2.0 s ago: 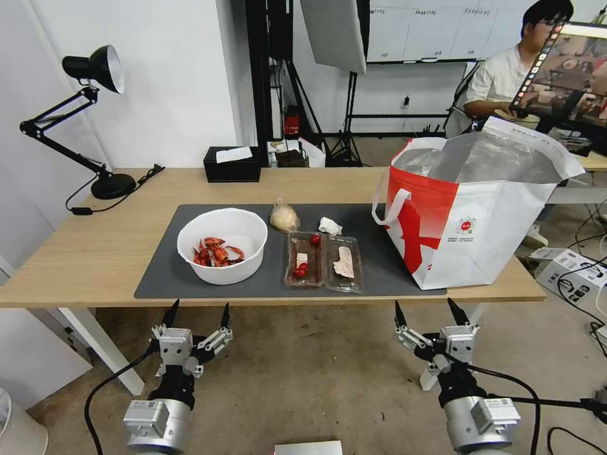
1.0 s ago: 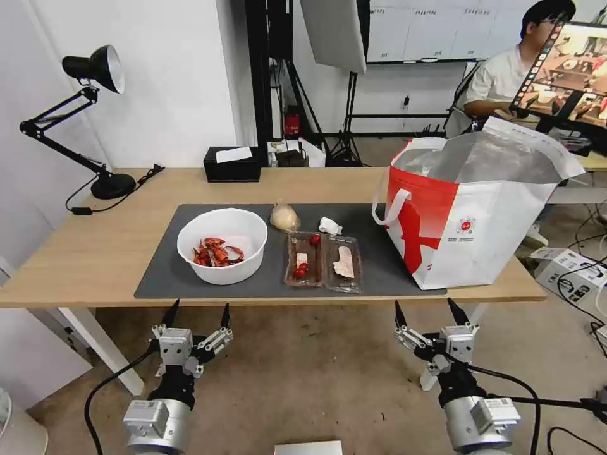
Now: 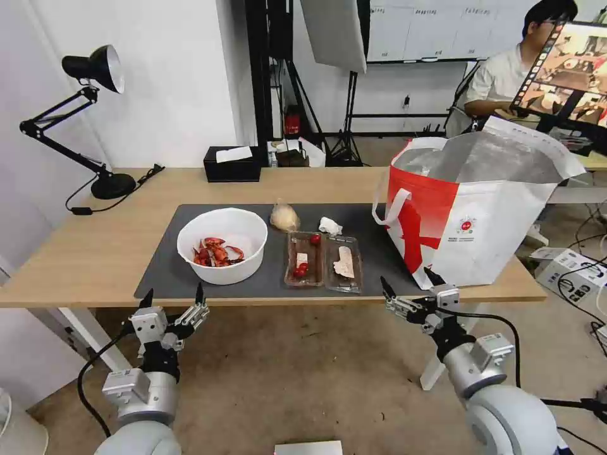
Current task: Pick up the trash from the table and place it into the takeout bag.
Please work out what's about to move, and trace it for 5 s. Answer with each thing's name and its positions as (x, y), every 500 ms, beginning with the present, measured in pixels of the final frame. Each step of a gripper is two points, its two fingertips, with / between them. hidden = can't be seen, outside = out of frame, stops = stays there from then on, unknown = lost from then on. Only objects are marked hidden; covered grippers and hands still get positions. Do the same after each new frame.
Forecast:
clear plastic clamshell food box: (323, 262) (323, 262) (323, 262) (323, 262) (323, 262) (323, 262) (323, 262) (320, 259) (316, 255) (312, 255) (308, 257)
robot's left gripper: (152, 293)/(202, 285) (154, 298)/(204, 290) (152, 304)/(202, 296) (148, 314)/(198, 306) (143, 319)/(195, 310) (143, 322)/(194, 313) (142, 321)/(193, 312) (141, 321)/(192, 312) (139, 321)/(191, 311) (134, 320)/(186, 310) (130, 319)/(184, 308)
robot's right gripper: (425, 272)/(382, 280) (417, 276)/(377, 278) (379, 285)/(362, 257) (347, 296)/(339, 261) (342, 298)/(333, 263) (338, 297)/(330, 262) (335, 295)/(328, 260) (337, 290)/(330, 255) (350, 264)/(339, 231) (311, 260)/(295, 229) (309, 257)/(293, 228)

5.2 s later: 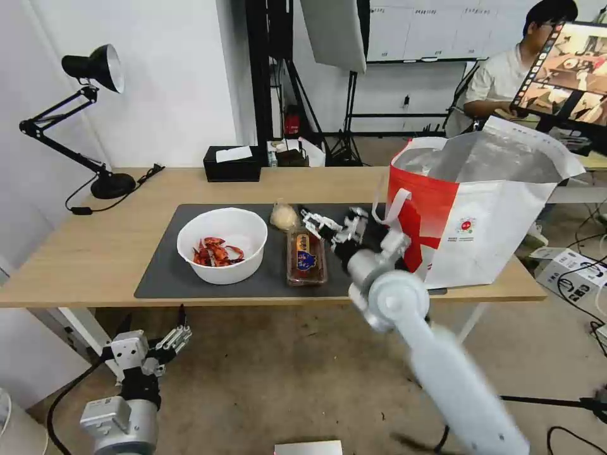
robot's left gripper: (130, 317)/(183, 307) (137, 310)/(190, 302) (140, 308)/(192, 301) (141, 307)/(194, 300) (209, 279)/(252, 278) (259, 288)/(287, 281) (263, 268)/(289, 259) (268, 268)/(294, 258) (272, 267)/(297, 254) (276, 269)/(300, 254) (277, 269)/(300, 253)
robot's right gripper: (324, 227)/(299, 209) (300, 201)/(286, 211) (294, 227)/(294, 227) (295, 230)/(295, 230) (301, 207)/(301, 207) (292, 220)/(292, 220) (293, 218)/(292, 219) (297, 220)/(297, 220) (296, 220)/(296, 220) (297, 225)/(296, 225) (297, 230)/(297, 230)

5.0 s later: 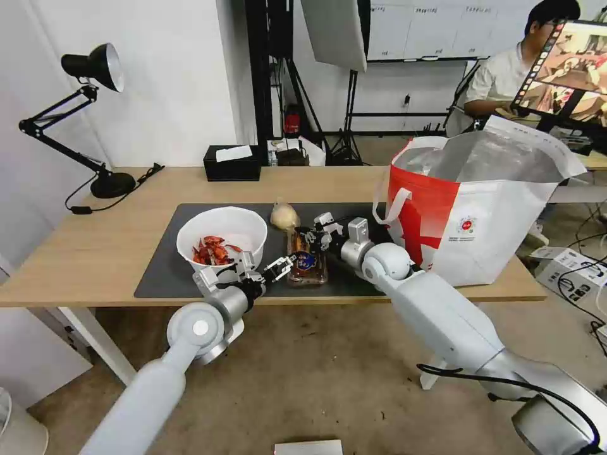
clear plastic clamshell food box: (306, 258) (306, 258) (306, 258) (306, 258) (306, 258) (307, 257) (308, 256) (301, 241) (289, 217) (306, 146) (377, 93)
robot's left gripper: (277, 269)/(300, 253) (280, 270)/(303, 254) (280, 274)/(304, 258) (284, 276)/(309, 260) (291, 273)/(307, 262) (296, 268)/(299, 266) (297, 268)/(297, 268) (298, 261)/(298, 261) (280, 236)/(280, 235) (281, 163)/(281, 163) (355, 95)/(355, 95)
robot's right gripper: (297, 230)/(297, 230) (298, 231)/(298, 231) (298, 231)/(298, 231) (298, 231)/(297, 231) (298, 230)/(298, 230) (297, 230)/(297, 230) (297, 226)/(296, 226) (333, 200)/(324, 203) (380, 226)/(350, 236) (419, 264)/(375, 275) (434, 310)/(386, 317)

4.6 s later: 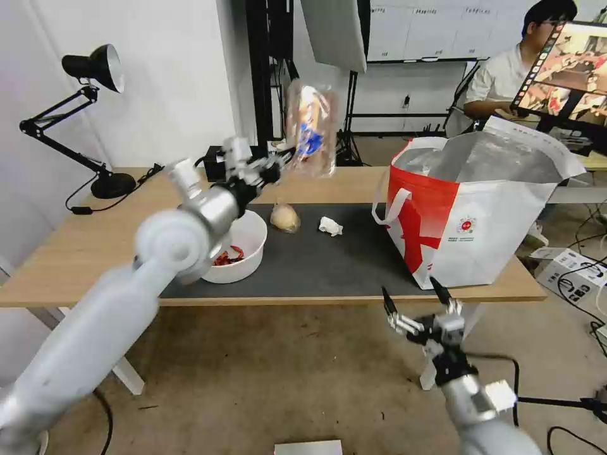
clear plastic clamshell food box: (311, 129) (394, 84) (452, 97) hidden hidden hidden hidden hidden hidden hidden hidden
robot's left gripper: (292, 151)/(292, 151) (370, 85)/(370, 85) (440, 125)/(440, 126) (448, 143)/(454, 146) (425, 122)/(460, 134) (324, 138)/(368, 155) (210, 212)/(253, 226) (165, 256)/(212, 263) (152, 303)/(200, 308) (152, 308)/(200, 313) (154, 309)/(202, 314)
robot's right gripper: (428, 275)/(383, 286) (433, 312)/(385, 319) (431, 312)/(384, 320) (431, 309)/(385, 317) (424, 306)/(378, 315) (429, 299)/(381, 308) (421, 285)/(375, 290) (420, 279)/(376, 285) (414, 299)/(372, 309) (412, 305)/(370, 316) (397, 284)/(354, 299)

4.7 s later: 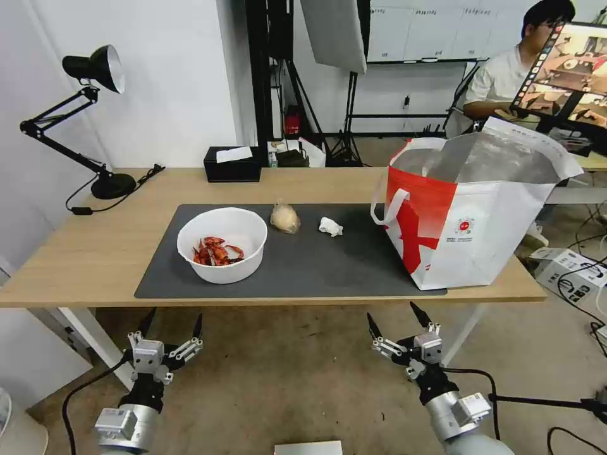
crumpled white tissue: (330, 227) (330, 227) (330, 227) hidden hidden hidden hidden hidden (324, 210) (337, 176) (424, 133)
robot's right gripper: (412, 305)/(370, 316) (385, 258)/(341, 277) (358, 223)/(318, 244) (341, 215)/(302, 222) (338, 213)/(302, 215) (346, 212)/(312, 213) (351, 219)/(319, 220) (343, 225)/(321, 225) (331, 217)/(327, 217) (326, 187)/(326, 187) (444, 109)/(444, 109)

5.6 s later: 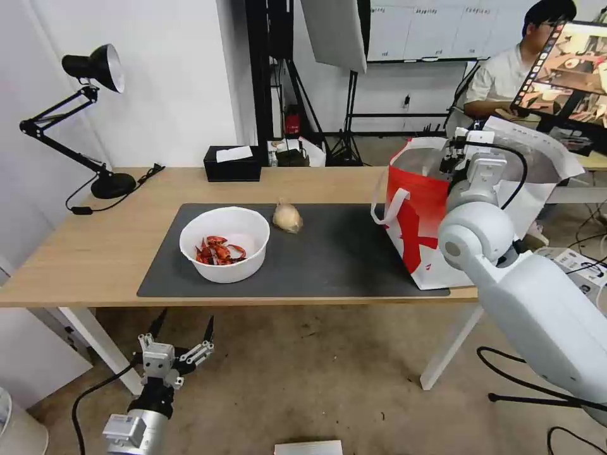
robot's left gripper: (165, 313)/(213, 318) (165, 311)/(214, 317) (160, 308)/(210, 314) (162, 312)/(211, 317) (163, 319)/(212, 325) (163, 320)/(213, 326) (165, 320)/(215, 326) (158, 322)/(208, 327) (153, 326)/(203, 329) (149, 324)/(200, 327) (148, 325)/(199, 327)
robot's right gripper: (477, 141)/(454, 139) (487, 141)/(437, 139) (402, 171)/(360, 178) (397, 256)/(358, 271) (393, 313)/(355, 325) (393, 313)/(355, 325) (369, 255)/(331, 271) (330, 190)/(294, 200) (308, 198)/(277, 205) (301, 213)/(272, 222) (296, 215)/(274, 221)

